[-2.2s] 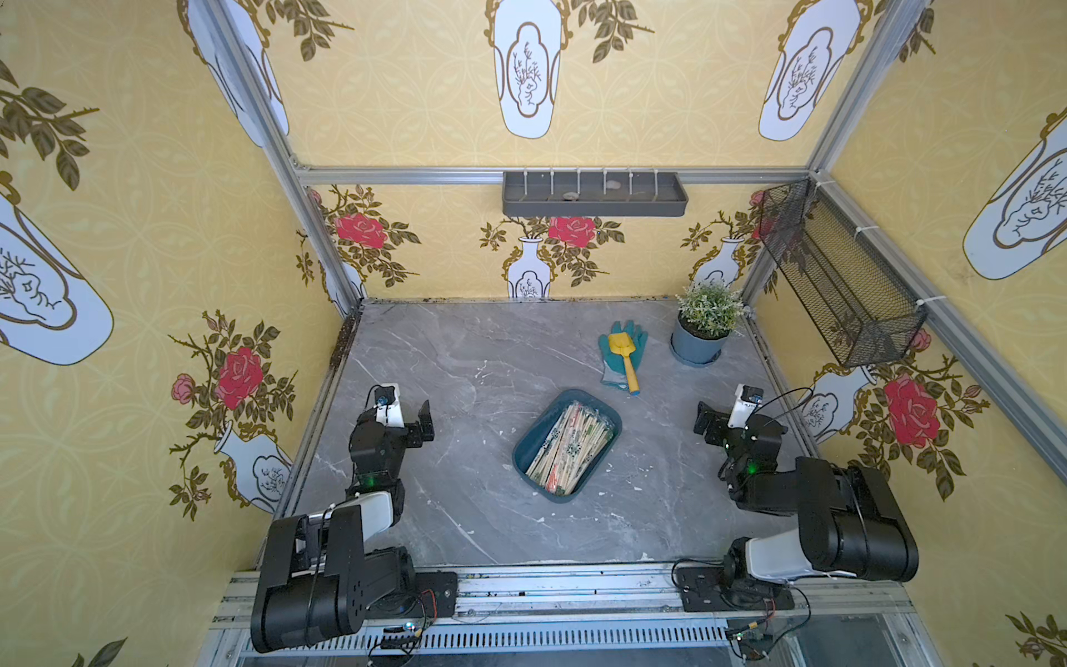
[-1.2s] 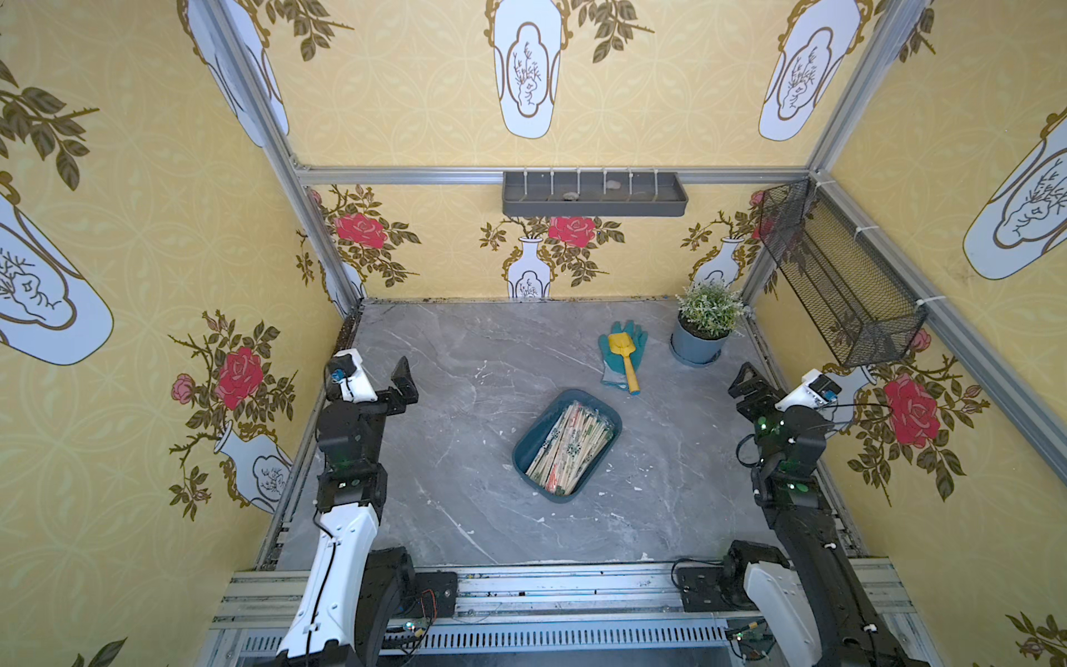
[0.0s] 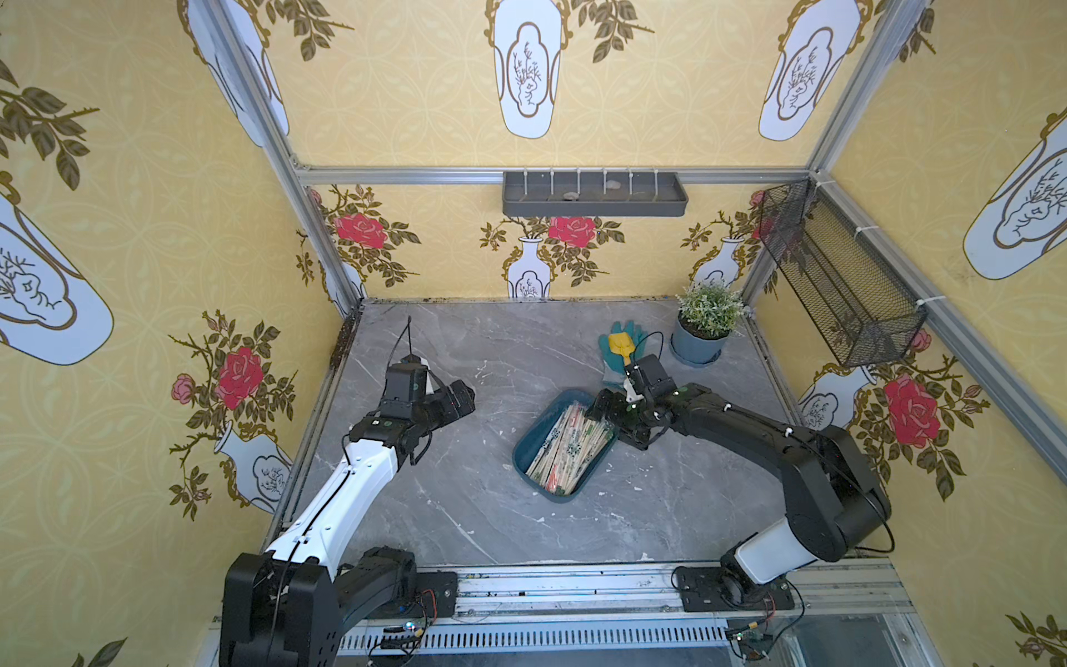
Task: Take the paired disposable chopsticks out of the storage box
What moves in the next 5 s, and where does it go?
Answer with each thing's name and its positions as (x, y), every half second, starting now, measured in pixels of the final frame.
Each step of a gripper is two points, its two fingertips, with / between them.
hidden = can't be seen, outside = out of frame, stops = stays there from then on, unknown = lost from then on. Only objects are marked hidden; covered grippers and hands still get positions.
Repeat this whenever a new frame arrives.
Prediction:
teal storage box: (567, 444) (551, 438) stops
wrapped chopstick pair: (568, 442) (552, 438) (550, 437) (550, 437) (550, 437) (550, 437) (550, 437) (550, 437) (552, 434) (568, 429) (584, 423)
wrapped chopstick pair: (577, 450) (559, 443) stops
robot's right gripper: (586, 415)/(617, 436) (561, 384)/(592, 404) (547, 398)/(578, 403) (537, 415)/(557, 418) (531, 420)/(545, 421) (529, 422)/(539, 424) (529, 425)/(538, 426) (532, 425)/(535, 425) (531, 419)/(532, 420) (550, 406)/(552, 406) (589, 391)/(590, 391)

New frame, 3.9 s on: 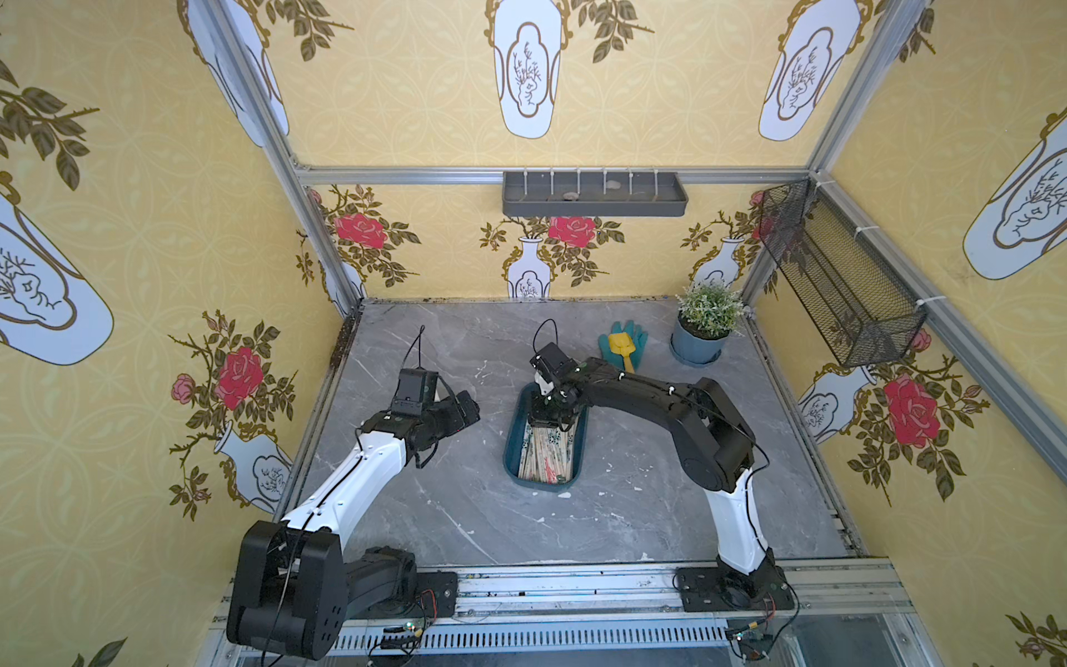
wrapped chopstick pair: (549, 435) (565, 430) (581, 424) (597, 419) (629, 433) stops
robot's left gripper: (442, 428)/(477, 408) (443, 424)/(478, 404) (448, 420)/(482, 400) (452, 420)/(486, 400) (455, 420)/(489, 400) (458, 418)/(491, 398) (461, 417)/(494, 398) (457, 418)/(490, 399) (448, 421)/(482, 401) stops
robot's right gripper: (531, 424)/(533, 424) (543, 409)/(545, 409) (580, 391)/(582, 391) (624, 418)/(626, 418) (622, 432)/(650, 449) (598, 411)/(618, 425) (578, 419)/(594, 428) (558, 410)/(580, 415) (555, 425)/(568, 425) (546, 427)/(556, 427) (545, 430)/(552, 430)

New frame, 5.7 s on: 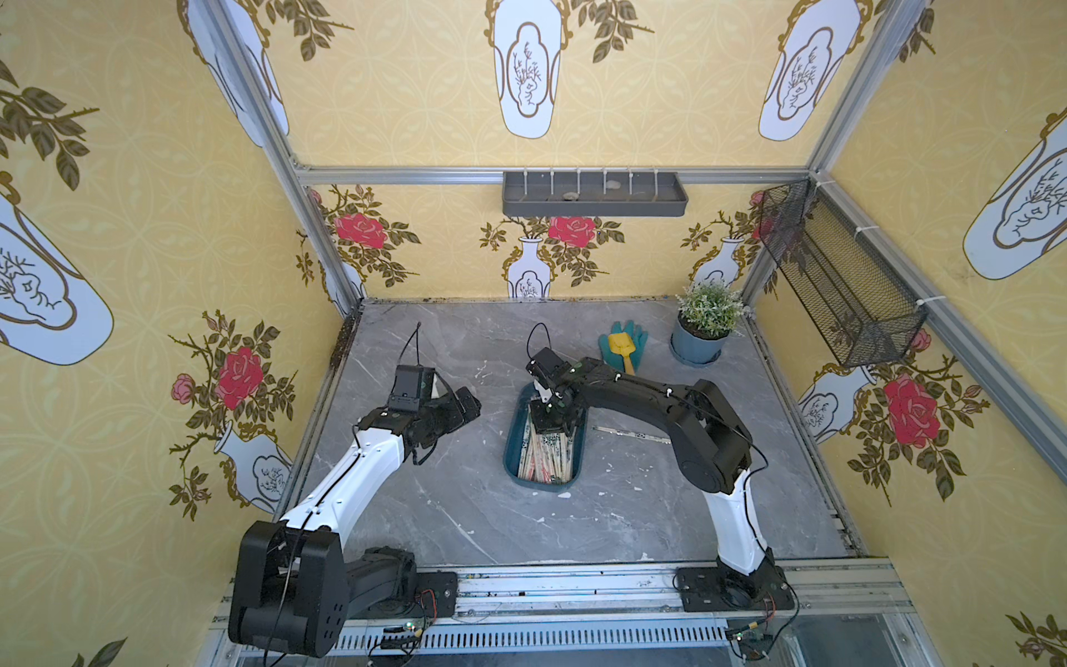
wrapped chopstick pair: (555, 440) (557, 440) (560, 440) (560, 440) (560, 440) (561, 439) (561, 438) (563, 435) (592, 434) (622, 459) (632, 471)
robot's right gripper: (537, 432)/(548, 431) (543, 432)/(547, 431) (552, 423)/(553, 422) (548, 428)/(567, 427) (550, 427)/(561, 426) (550, 433)/(559, 433) (551, 427)/(556, 426) (558, 416)/(560, 416) (585, 406)/(586, 406) (629, 455)/(631, 455) (615, 447)/(638, 452)

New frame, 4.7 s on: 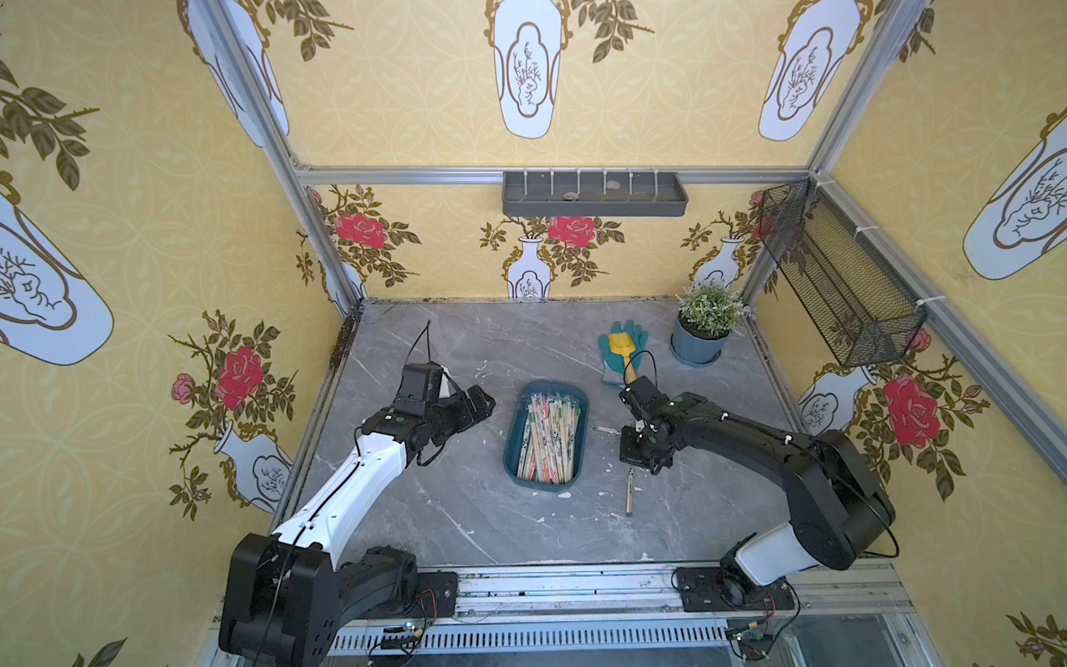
robot's left gripper: (461, 423)/(494, 403) (459, 429)/(492, 409) (460, 430)/(493, 410) (466, 426)/(499, 406) (462, 427)/(497, 407) (455, 429)/(490, 410) (461, 421)/(495, 403) (505, 403)/(537, 393) (505, 405)/(539, 395) (524, 408)/(538, 404) (532, 405)/(542, 401)
robot's right gripper: (630, 461)/(632, 462) (611, 436)/(635, 442) (598, 440)/(629, 451) (595, 425)/(620, 440) (563, 413)/(588, 419) (561, 410)/(572, 411) (559, 400)/(578, 402) (592, 420)/(617, 426) (565, 425)/(590, 429) (583, 422)/(608, 427) (583, 427)/(607, 433)

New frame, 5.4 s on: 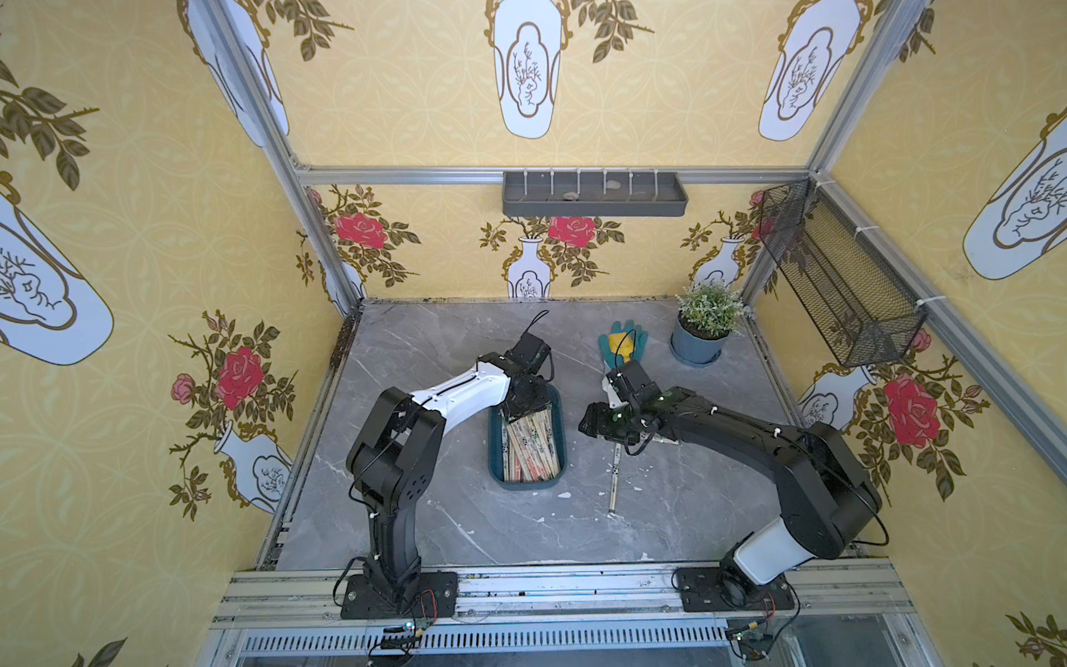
tan wooden chopstick pair: (530, 442) (530, 442) (529, 436) (520, 429) (483, 445) (477, 461) stops
robot's left gripper: (530, 409)/(540, 406) (529, 414)/(537, 411) (533, 411)/(535, 410) (524, 382)/(526, 381) (477, 407)/(478, 407) (470, 424)/(477, 423) (450, 406)/(492, 400) (495, 401)/(529, 394) (520, 409)/(533, 406) (522, 420)/(534, 417) (521, 425)/(531, 424)

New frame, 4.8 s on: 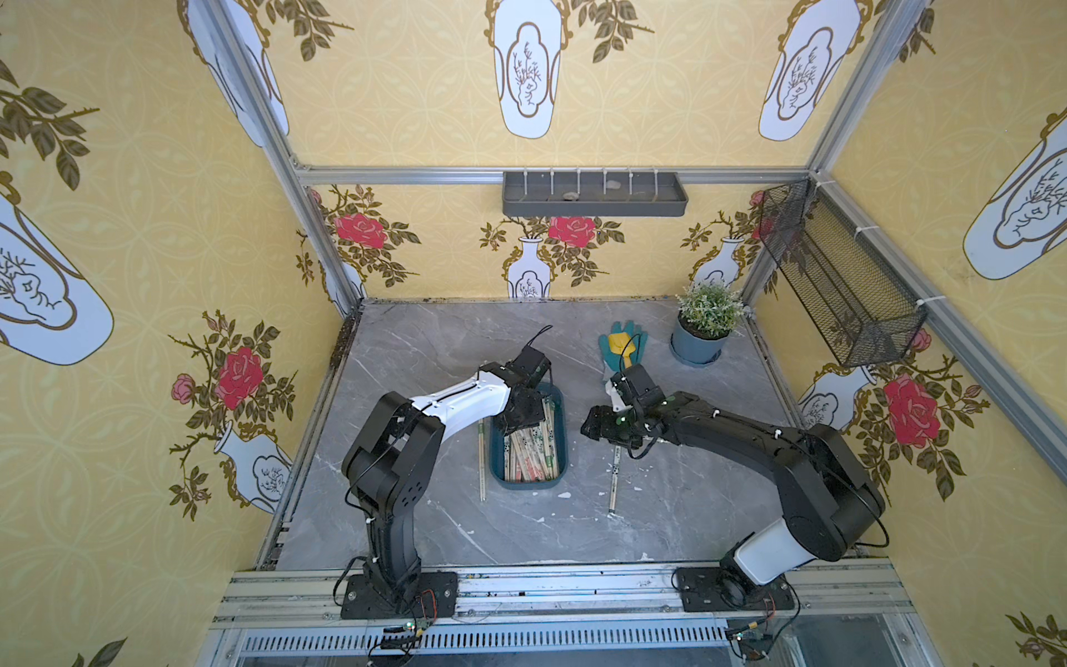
tan wooden chopstick pair: (533, 442) (533, 442) (533, 442) (533, 442) (533, 442) (533, 442) (523, 444) (500, 452) (478, 460) stops
robot's left gripper: (522, 423)/(532, 421) (522, 426)/(530, 425) (526, 424)/(527, 424) (530, 413)/(542, 411) (527, 422)/(539, 421) (530, 425)/(535, 425) (533, 416)/(536, 416) (510, 401)/(512, 401) (468, 431)/(470, 430) (477, 441)/(480, 441) (463, 434)/(488, 429)

